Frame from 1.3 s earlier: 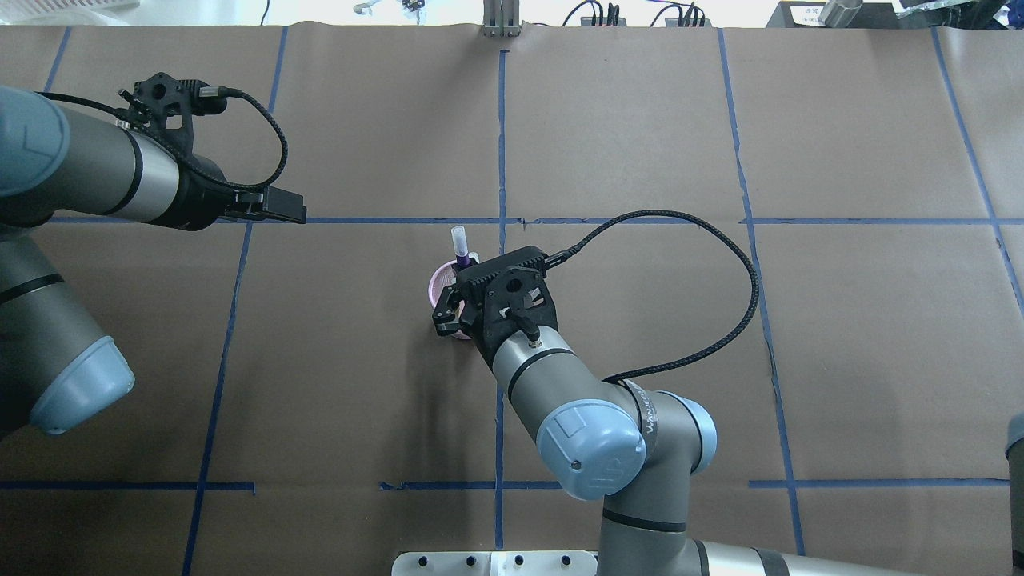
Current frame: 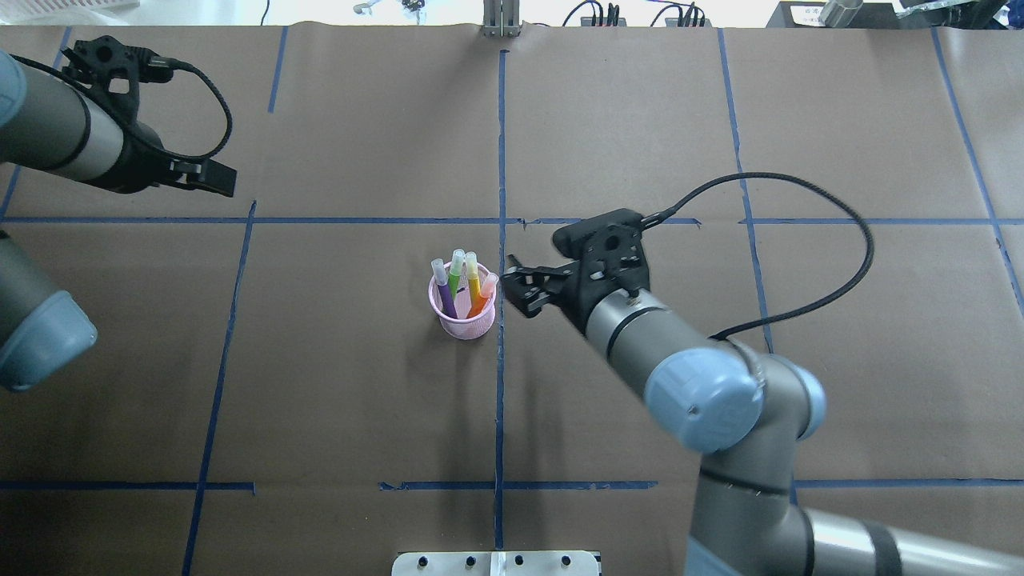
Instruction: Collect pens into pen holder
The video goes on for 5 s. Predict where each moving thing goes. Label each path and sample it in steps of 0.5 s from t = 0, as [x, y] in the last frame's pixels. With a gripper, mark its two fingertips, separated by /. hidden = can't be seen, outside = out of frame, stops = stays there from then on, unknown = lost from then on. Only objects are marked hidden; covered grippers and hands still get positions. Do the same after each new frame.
robot's left gripper: [161, 179]/[229, 188] [43, 148]/[116, 167] outside outside outside outside outside outside outside outside outside
robot's right gripper: [515, 258]/[578, 237] [661, 218]/[717, 204] [864, 183]/[917, 176] outside outside outside outside outside outside outside outside

